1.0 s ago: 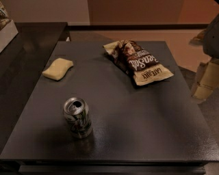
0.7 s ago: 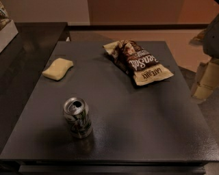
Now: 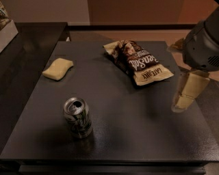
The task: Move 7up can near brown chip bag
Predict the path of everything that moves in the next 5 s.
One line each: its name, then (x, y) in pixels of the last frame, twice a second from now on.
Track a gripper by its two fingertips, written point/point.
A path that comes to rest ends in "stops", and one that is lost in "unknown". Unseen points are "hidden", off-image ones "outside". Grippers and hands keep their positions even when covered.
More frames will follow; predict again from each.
silver 7up can: (78, 118) (78, 118) (78, 118) (78, 118) (78, 118) (78, 118) (78, 118) (77, 114) (79, 109) (83, 100) (90, 86)
robot gripper with tan fingers: (177, 110)/(168, 49) (155, 119)/(148, 59) (135, 130)/(133, 71) (116, 139)/(120, 81) (99, 142)/(107, 84) (84, 144)/(93, 85) (74, 147)/(81, 86) (67, 132)/(75, 92) (67, 122)/(74, 92) (71, 109)/(78, 83) (77, 93)/(86, 70)

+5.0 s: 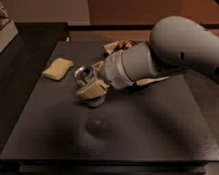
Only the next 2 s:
silver 7up can: (90, 86) (97, 75) (105, 67) (113, 65) (118, 67)
robot gripper with tan fingers: (77, 93)/(86, 70) (85, 80)/(95, 60) (94, 70)/(103, 54) (102, 67)/(111, 53) (107, 67)/(116, 54)

